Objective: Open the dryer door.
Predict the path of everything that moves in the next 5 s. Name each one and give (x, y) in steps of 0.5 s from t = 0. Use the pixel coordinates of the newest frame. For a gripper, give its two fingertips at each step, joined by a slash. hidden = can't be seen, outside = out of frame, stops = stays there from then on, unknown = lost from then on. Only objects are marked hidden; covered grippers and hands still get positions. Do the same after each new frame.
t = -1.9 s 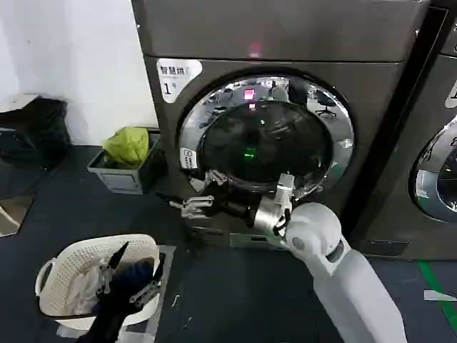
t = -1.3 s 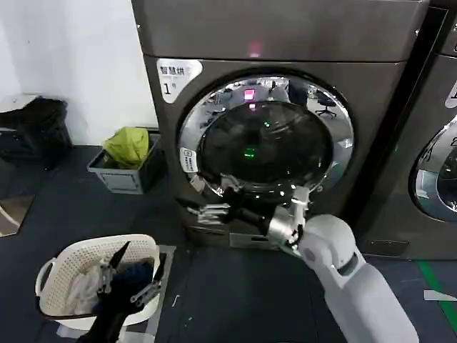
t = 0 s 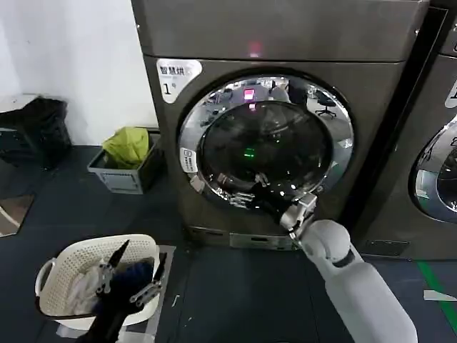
round chrome-rimmed dryer door: (266, 141) (266, 141) (266, 141) (266, 141) (266, 141) (266, 141) (265, 141) (264, 143) (263, 147) (265, 155) (266, 163)
left gripper: (129, 240)/(165, 254) (129, 241)/(165, 254) (129, 242)/(165, 254) (129, 242)/(164, 255) (129, 242)/(165, 255) (129, 242)/(165, 255) (129, 242)/(164, 255) (127, 241)/(164, 254) (124, 233)/(160, 246) (120, 215)/(154, 227) (115, 196)/(149, 209)
right gripper: (213, 189)/(237, 168) (208, 183)/(232, 162) (204, 178)/(226, 157) (200, 174)/(219, 154) (193, 170)/(213, 152) (186, 169)/(204, 150) (178, 171)/(193, 149) (172, 176)/(186, 150) (175, 189)/(186, 160) (187, 211)/(191, 178) (199, 234)/(196, 196)

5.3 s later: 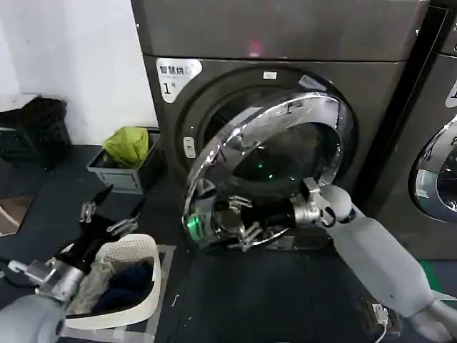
round chrome-rimmed dryer door: (267, 168) (275, 182) (278, 187) (280, 189) (301, 199) (351, 219) (384, 224) (405, 218) (426, 213) stops
left gripper: (113, 185)/(145, 198) (131, 178)/(162, 195) (167, 174)/(193, 195) (204, 174)/(224, 202) (244, 182)/(262, 216) (294, 196)/(315, 235) (332, 203)/(353, 243) (361, 207)/(383, 244) (390, 210)/(412, 244) (366, 208)/(392, 236) (396, 213)/(427, 248)
right gripper: (206, 248)/(199, 207) (242, 261)/(230, 213) (290, 249)/(286, 208) (369, 255)/(380, 221) (426, 272)/(448, 239) outside outside outside outside outside outside

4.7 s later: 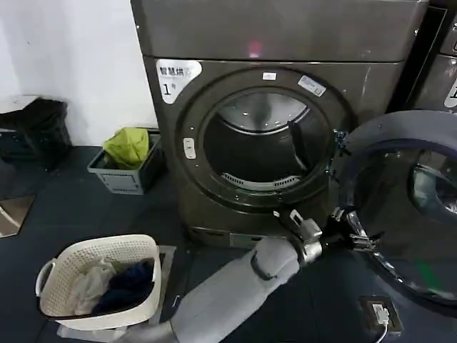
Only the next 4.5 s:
left gripper: (356, 207)/(384, 232) (423, 217)/(455, 259) (253, 236)/(281, 263) (144, 237)/(171, 247) (109, 254)/(136, 244) (96, 261)/(125, 248) (89, 261)/(116, 245) (83, 261)/(111, 245) (78, 261)/(106, 245) (74, 261)/(103, 245)

